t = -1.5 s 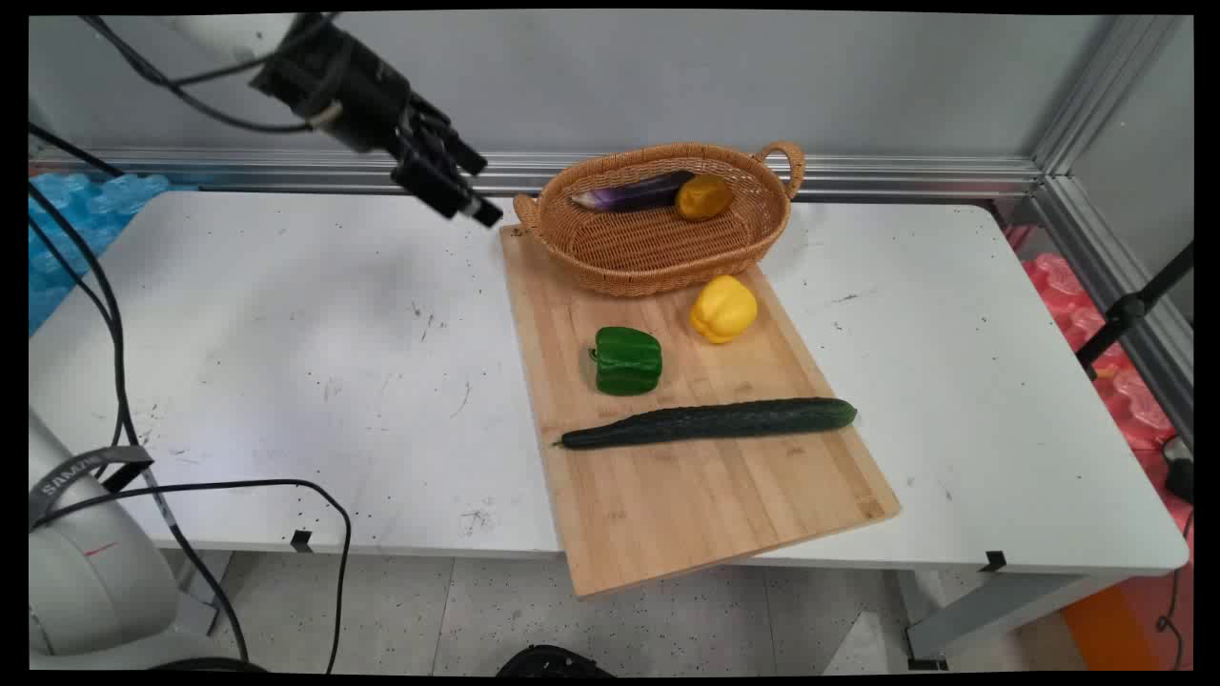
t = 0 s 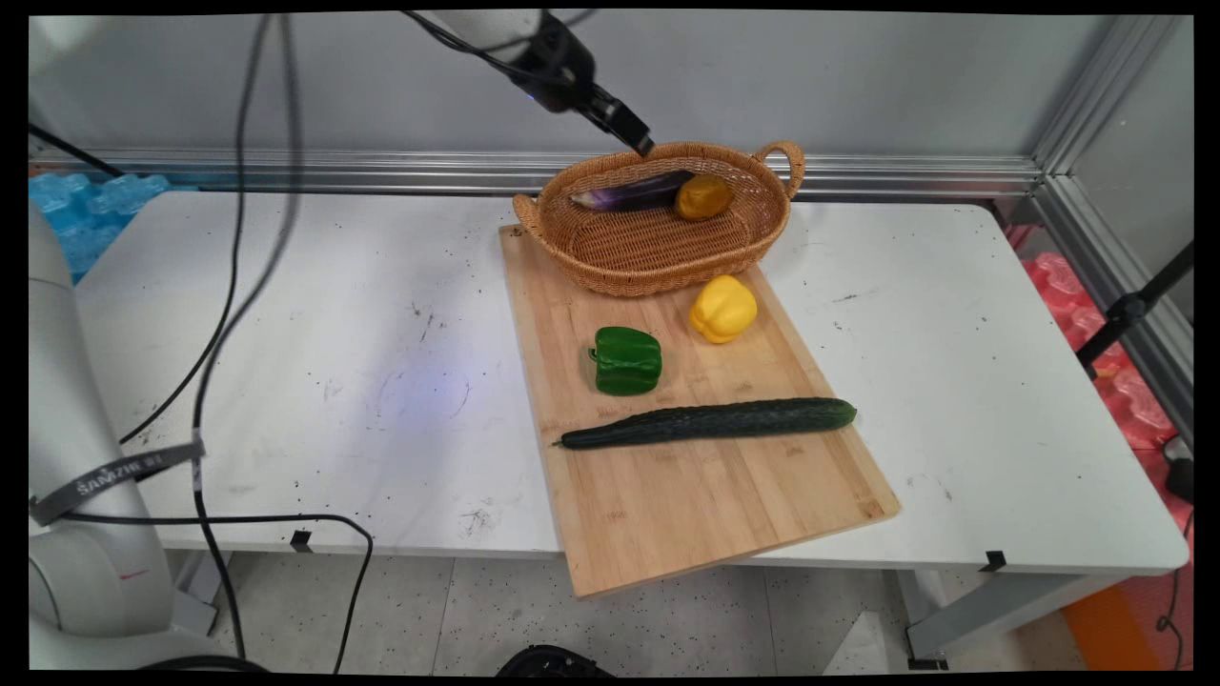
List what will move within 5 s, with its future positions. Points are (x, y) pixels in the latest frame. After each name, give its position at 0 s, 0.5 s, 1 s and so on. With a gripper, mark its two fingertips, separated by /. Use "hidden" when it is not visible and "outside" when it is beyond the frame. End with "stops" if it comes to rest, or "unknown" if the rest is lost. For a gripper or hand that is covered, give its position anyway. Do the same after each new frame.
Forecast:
orange-brown potato: (703, 198) (703, 198) (703, 198) (704, 198) (705, 200) (698, 193) (687, 181) (675, 170) (660, 222) (644, 306) (643, 392)
robot gripper: (646, 149)/(642, 132) (673, 170)/(666, 149) (701, 192)/(689, 166) (722, 209)/(707, 179) (721, 207)/(704, 181) (711, 202)/(694, 172) (695, 194)/(679, 158) (678, 187)/(665, 144) (657, 241)/(649, 191) (633, 326)/(633, 269) (625, 415)/(632, 354)

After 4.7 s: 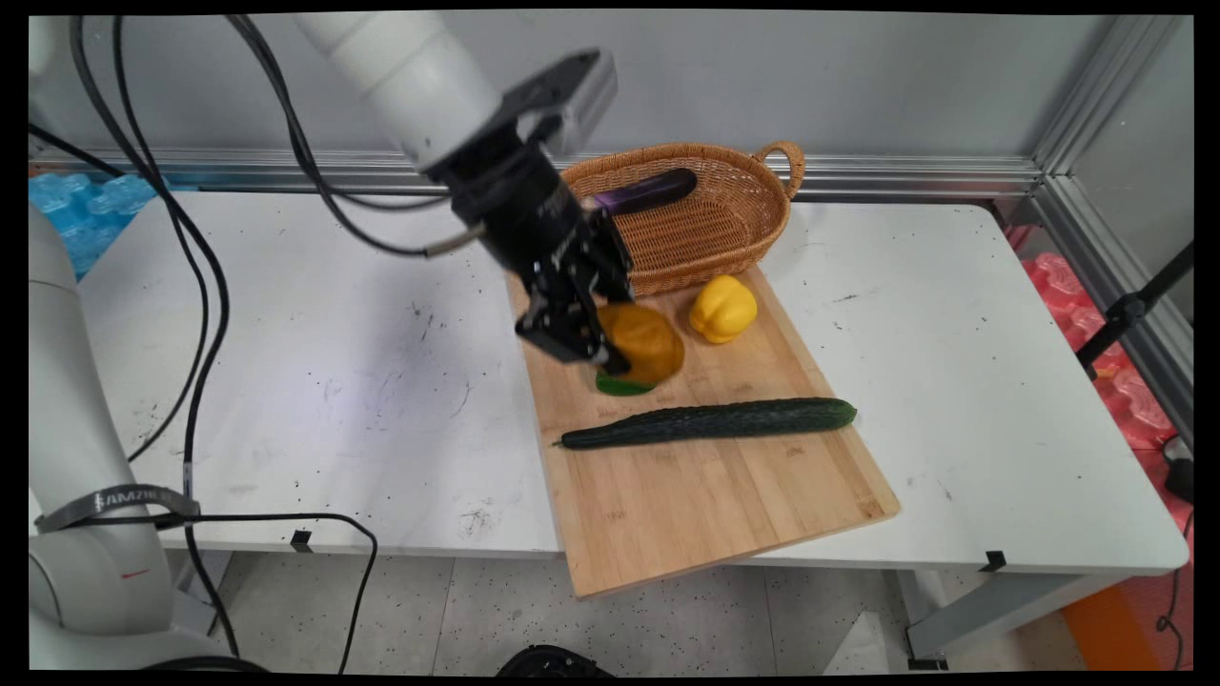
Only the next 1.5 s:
orange-brown potato: (637, 345) (649, 424) (659, 463) (661, 484)
robot gripper: (621, 366)/(625, 305) (630, 448)/(638, 388) (644, 485)/(652, 428) (650, 507)/(665, 454)

